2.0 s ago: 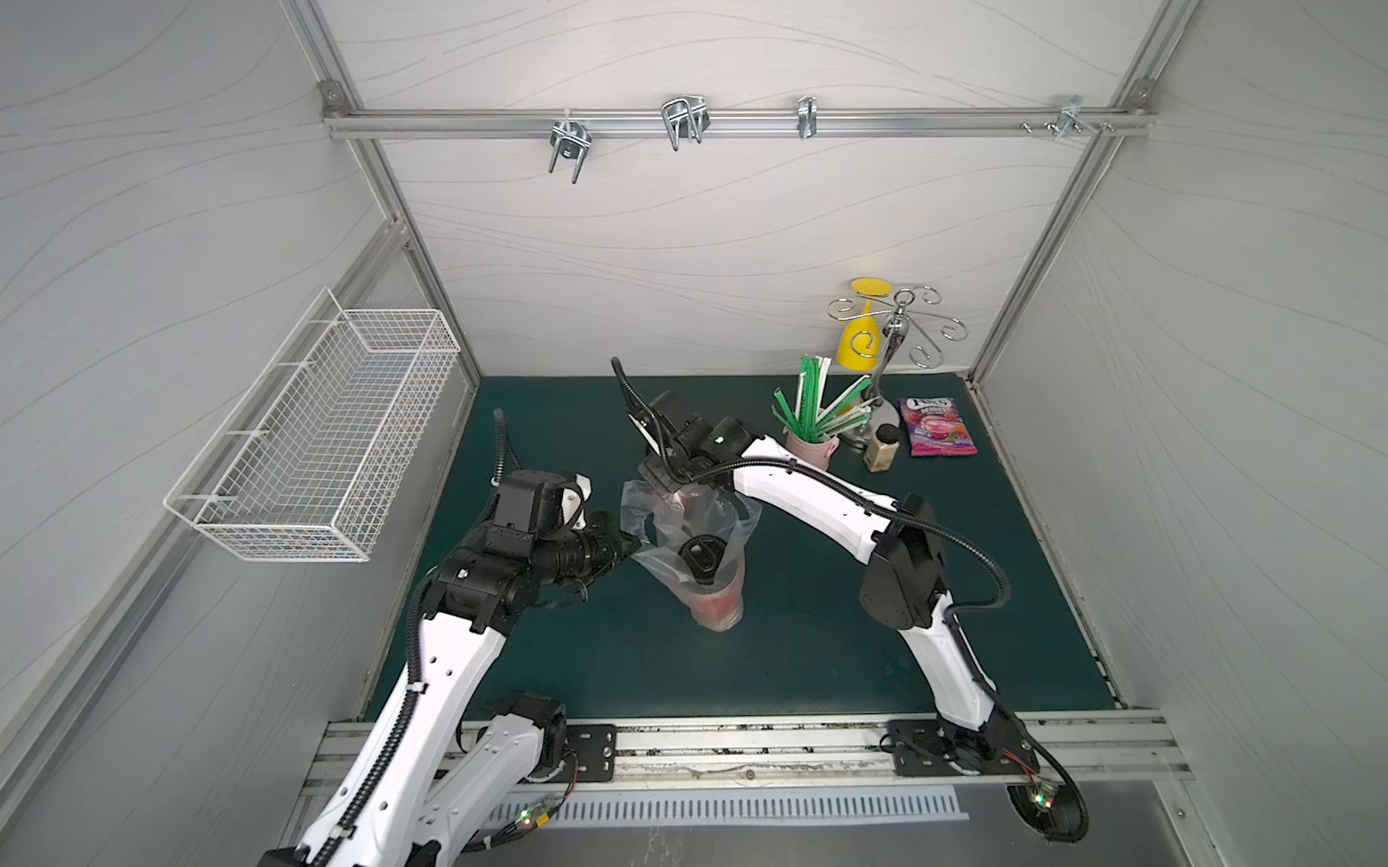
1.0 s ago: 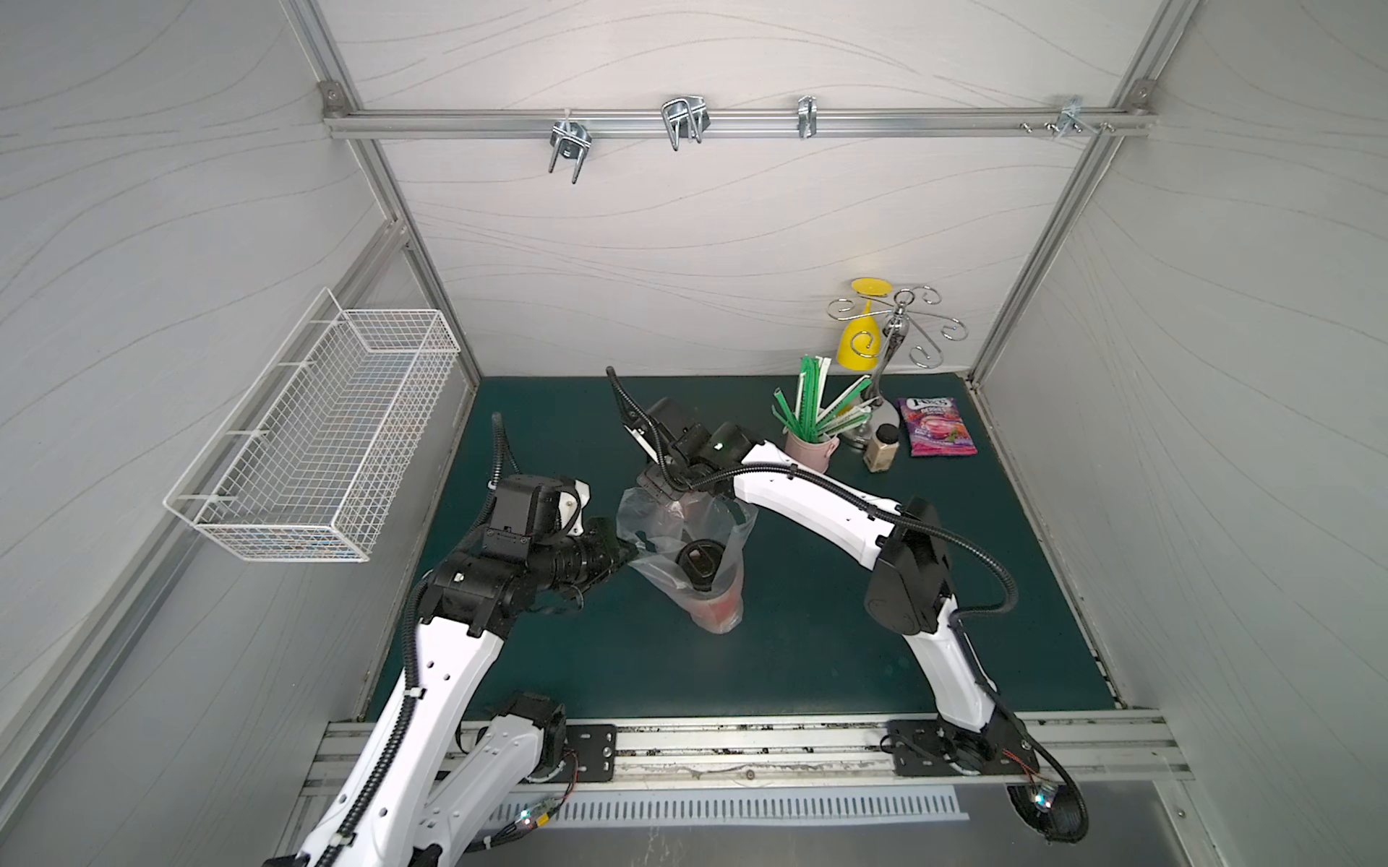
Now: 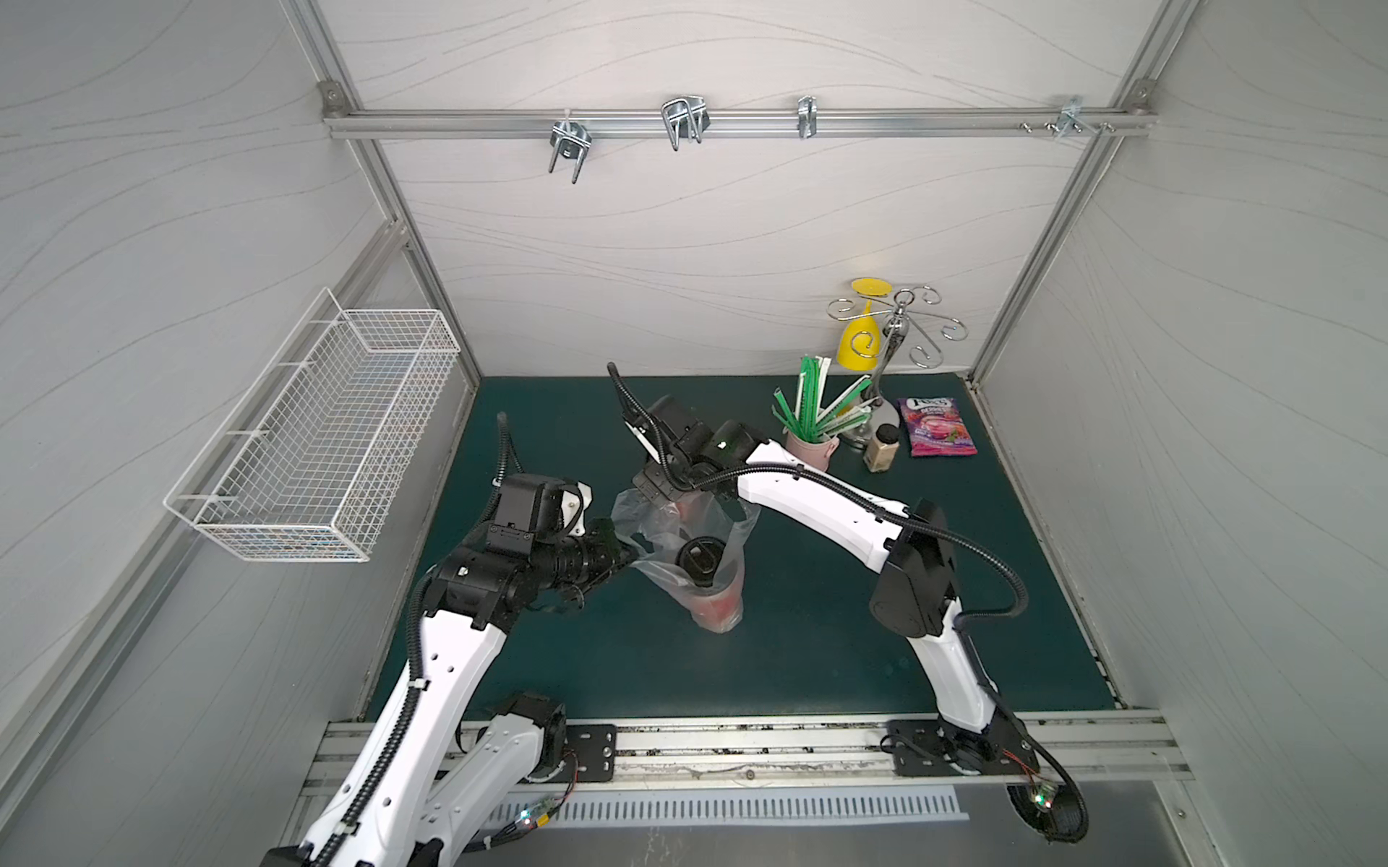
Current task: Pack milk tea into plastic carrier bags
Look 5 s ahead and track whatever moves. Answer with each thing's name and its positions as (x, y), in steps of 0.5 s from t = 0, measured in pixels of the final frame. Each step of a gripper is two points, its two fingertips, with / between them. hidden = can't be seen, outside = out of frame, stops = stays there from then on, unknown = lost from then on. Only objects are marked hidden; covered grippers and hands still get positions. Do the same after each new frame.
red milk tea cup with black lid: (685, 490) (685, 481) (685, 481) (685, 481) (685, 481) (685, 481) (685, 478) (687, 462) (692, 441) (692, 414) (694, 457)
left gripper: (640, 548)/(640, 555) (640, 551)/(640, 557) (640, 551)/(640, 557) (640, 551)/(640, 557) (640, 551)/(640, 557) (640, 551)/(640, 557) (640, 550)/(640, 556) (642, 544)/(642, 550) (645, 532)/(645, 538) (648, 520)/(648, 527) (648, 518)/(648, 525)
right gripper: (644, 488)/(701, 494) (648, 479)/(707, 479) (652, 474)/(709, 472) (656, 474)/(711, 470) (657, 475)/(711, 470) (658, 475)/(711, 471) (660, 473)/(709, 469) (663, 453)/(710, 454) (670, 434)/(715, 436) (685, 423)/(722, 405) (685, 466)/(724, 449)

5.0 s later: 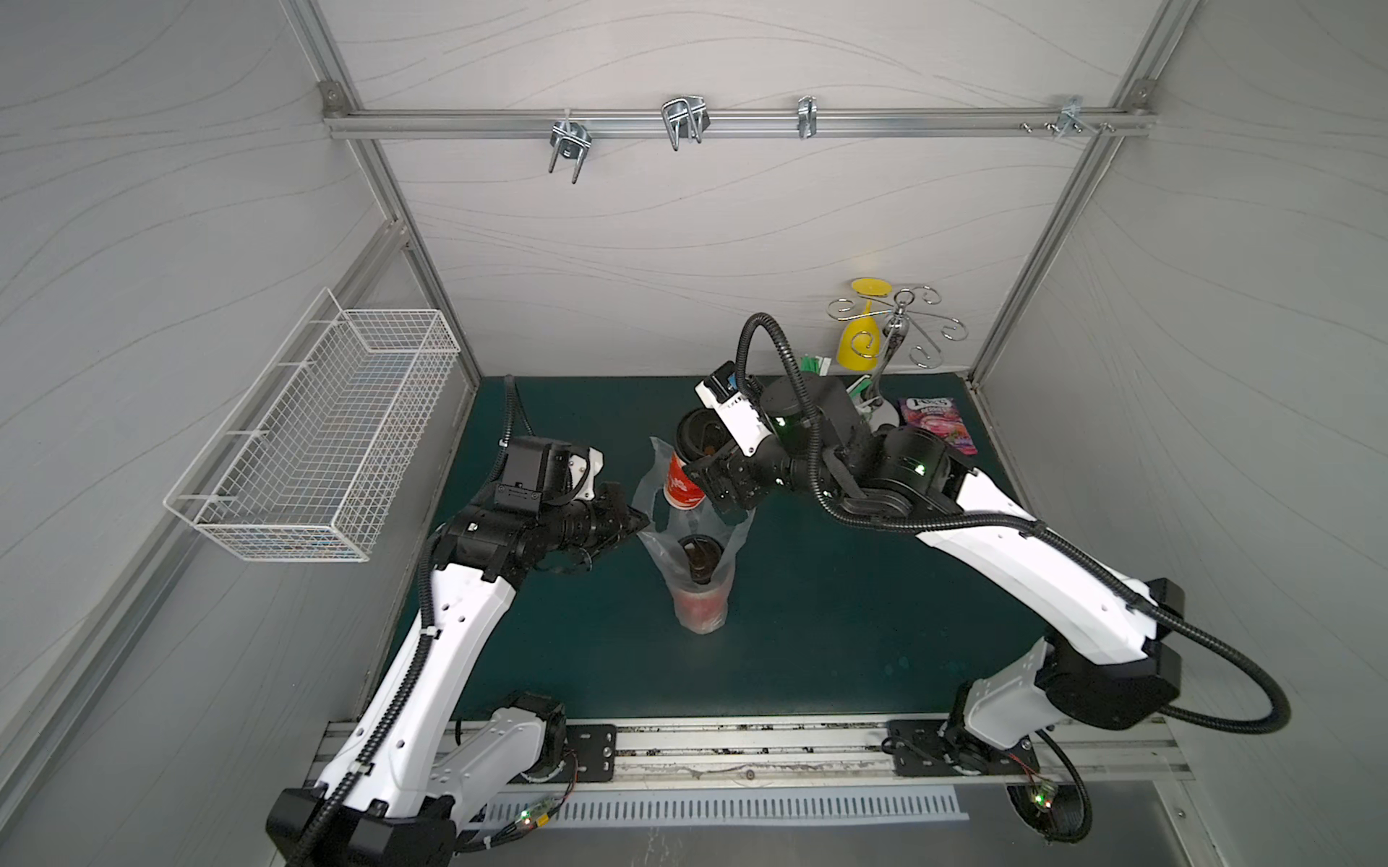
red milk tea cup with black lid: (694, 457) (696, 462) (687, 467) (687, 473) (686, 474) (683, 483) (679, 498) stops
left gripper: (648, 518)/(648, 525) (648, 516)/(648, 525) (653, 486)/(656, 507) (646, 466)/(650, 483) (642, 463)/(643, 475) stops
right gripper: (685, 466)/(724, 449) (683, 466)/(722, 451) (676, 472)/(713, 456) (674, 479)/(711, 462) (673, 479)/(710, 463) (669, 485)/(706, 470) (663, 498)/(700, 483) stops

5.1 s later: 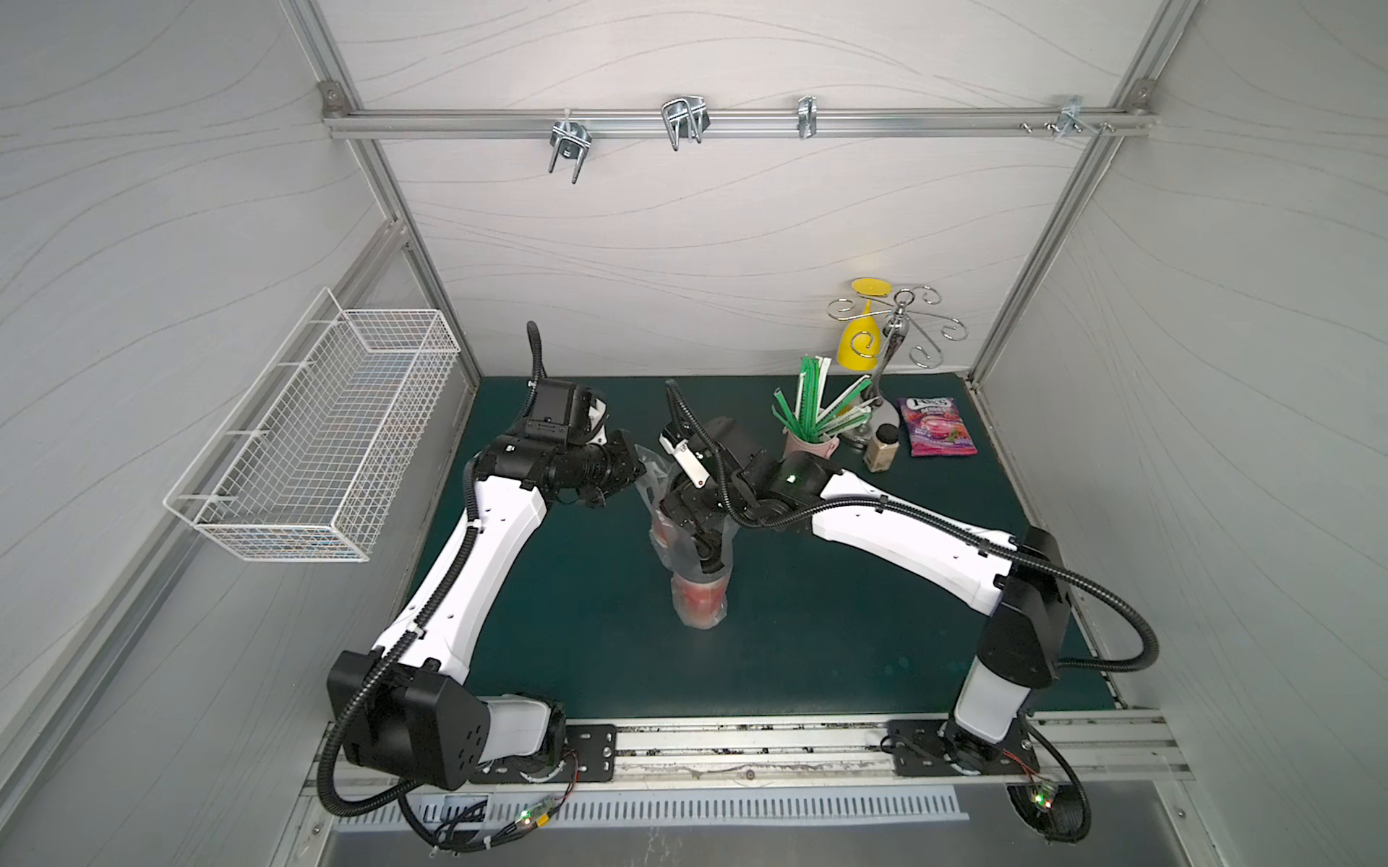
left gripper: (644, 464)/(644, 473) (644, 464)/(644, 473) (646, 464)/(646, 473) (648, 462)/(648, 470) (657, 431)/(670, 451) (668, 477)/(674, 495) (659, 488)/(660, 500) stops
right gripper: (662, 505)/(709, 488) (698, 507)/(720, 475) (726, 503)/(731, 477) (722, 483)/(726, 470) (731, 488)/(735, 475) (742, 476)/(746, 463) (796, 450)/(802, 438) (789, 436)/(805, 425) (794, 427)/(809, 418) (798, 423)/(807, 418) (809, 399)/(815, 394)

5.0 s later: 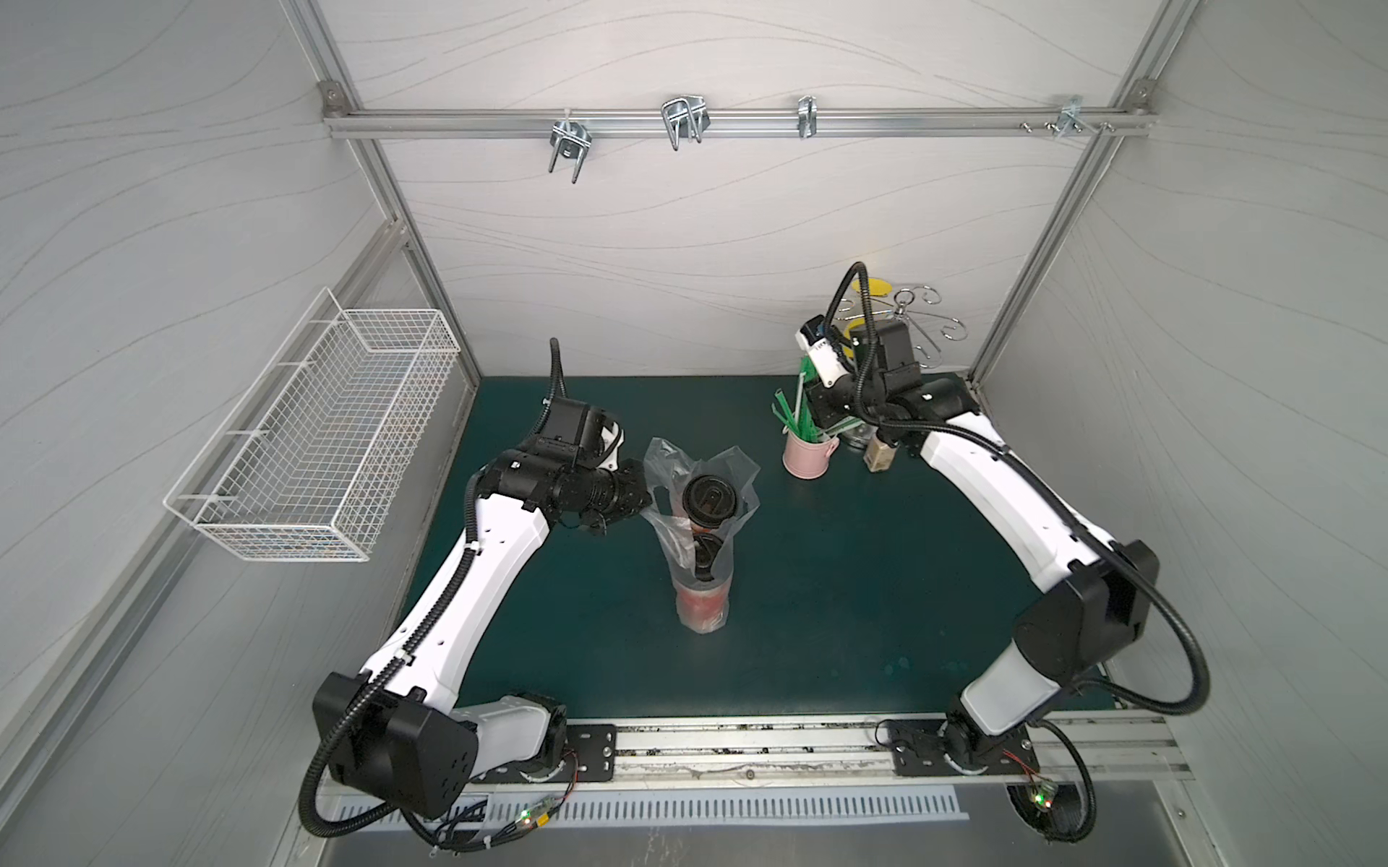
green wrapped straw: (807, 407) (781, 407) (698, 462) (690, 470) (679, 490) (677, 496) stops
right gripper: (809, 399)/(815, 394) (802, 388)/(807, 381) (718, 438)/(722, 429) (703, 442)/(707, 436) (679, 464)/(685, 457) (674, 466)/(683, 460) (691, 463)/(707, 454) (725, 451)/(740, 441) (759, 438)/(772, 427) (781, 436)/(794, 425) (799, 436)/(812, 425)

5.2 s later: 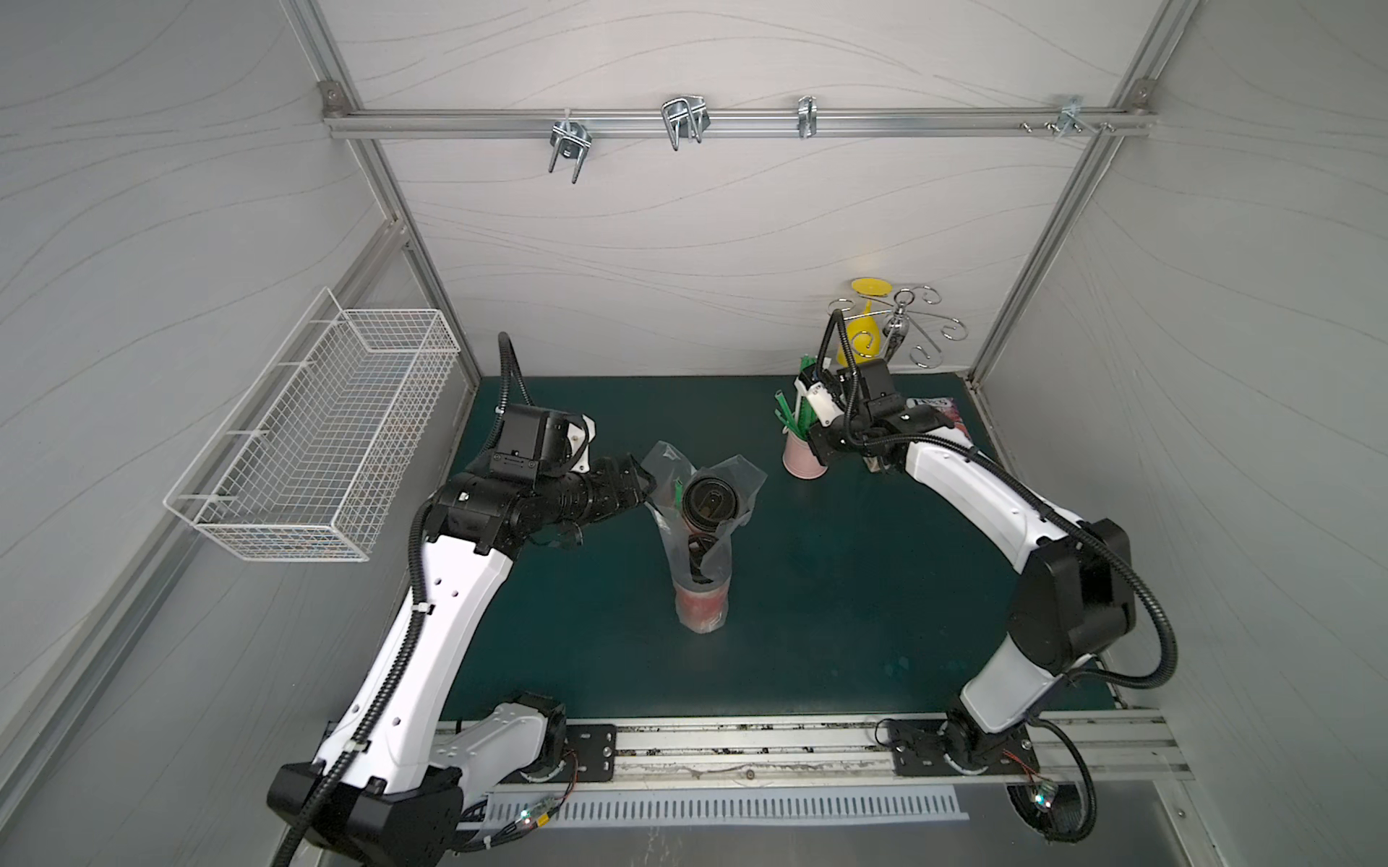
green wrapped straw: (815, 403) (813, 404) (810, 405) (809, 404) (810, 401) (806, 404) (773, 442) (729, 507) (712, 525) (703, 528) (701, 524)
left gripper: (648, 468)/(655, 488) (648, 483)/(656, 502) (648, 497)/(657, 517) (648, 503)/(657, 522) (648, 503)/(657, 522) (652, 500)/(661, 520) (667, 492)/(672, 509) stops
right gripper: (807, 436)/(820, 425) (806, 429)/(817, 420) (805, 423)/(814, 416) (807, 416)/(815, 409) (810, 407)/(818, 401) (813, 405)/(819, 399) (803, 435)/(805, 428) (757, 487)/(759, 478) (738, 500)/(738, 491) (725, 493)/(725, 485) (721, 485)/(722, 478)

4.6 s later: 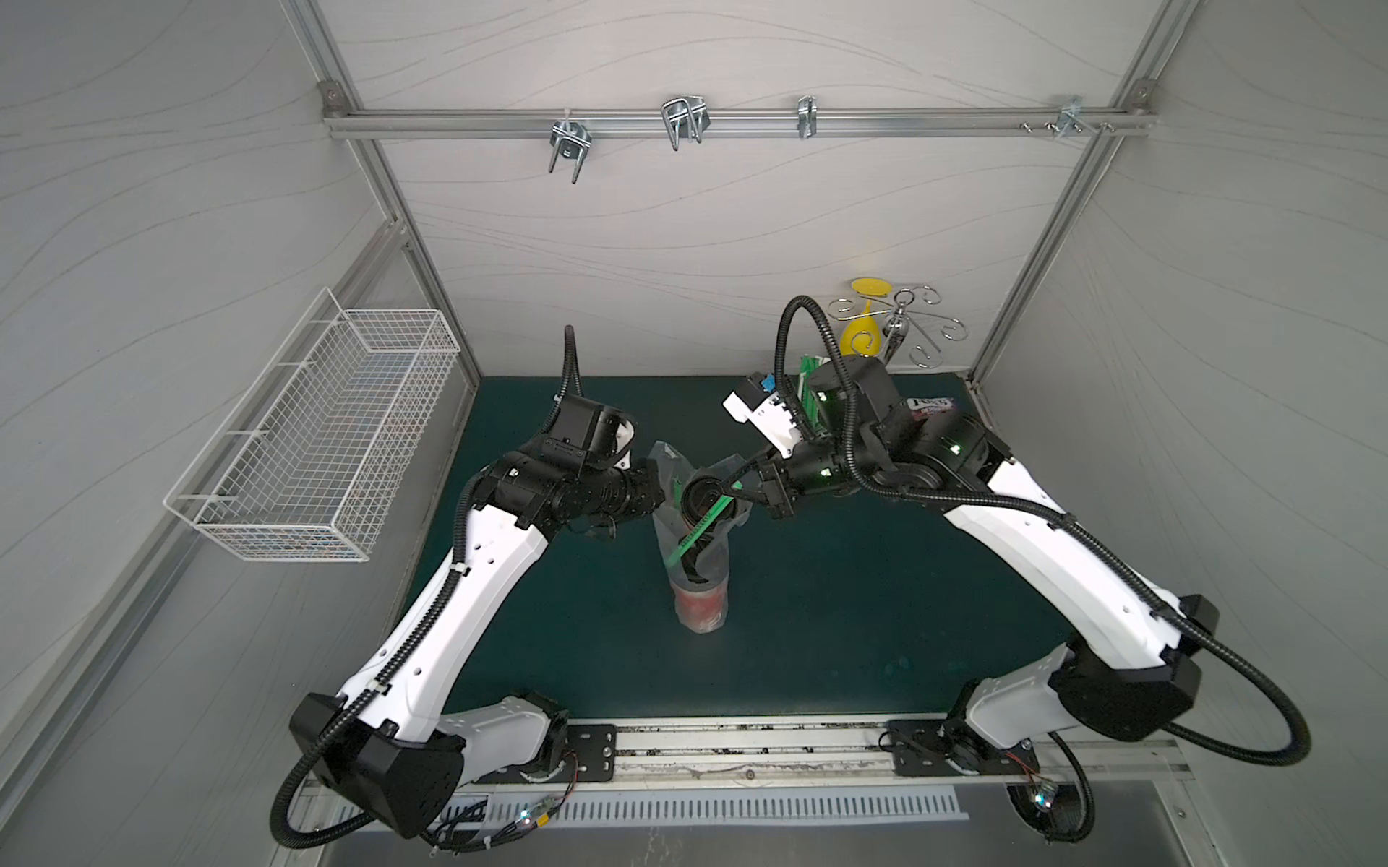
green wrapped straw: (701, 529) (701, 522) (708, 528) (716, 533) (724, 537) (730, 541) (723, 548) (719, 545) (713, 552) (704, 564) (695, 576)
right gripper: (722, 492)/(722, 483) (720, 483)/(722, 477) (732, 491)/(733, 483) (744, 499)/(744, 490) (756, 497)/(755, 489) (764, 497)/(762, 489) (759, 501)/(757, 492) (750, 498)/(747, 489) (733, 511)/(730, 502) (718, 530)/(712, 522) (703, 548)/(695, 541)

